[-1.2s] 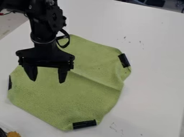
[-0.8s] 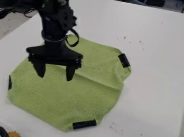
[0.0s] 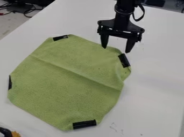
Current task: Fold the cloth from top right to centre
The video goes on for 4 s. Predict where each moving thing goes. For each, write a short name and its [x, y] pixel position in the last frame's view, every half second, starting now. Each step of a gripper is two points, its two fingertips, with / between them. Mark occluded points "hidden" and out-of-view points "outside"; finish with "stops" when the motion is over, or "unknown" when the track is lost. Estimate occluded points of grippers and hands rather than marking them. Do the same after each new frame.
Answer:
green cloth: [70, 82] [70, 82] [70, 82] [70, 81] [71, 81] [73, 84] [71, 85] [68, 87] [66, 88]
black robot gripper: [105, 48]/[127, 53] [116, 50]/[137, 54] [120, 57]/[139, 60] [120, 61]/[132, 63] [122, 61]/[125, 61] [123, 60]/[126, 60] [106, 65]/[111, 65] [88, 71]/[95, 70] [71, 77]/[80, 75]

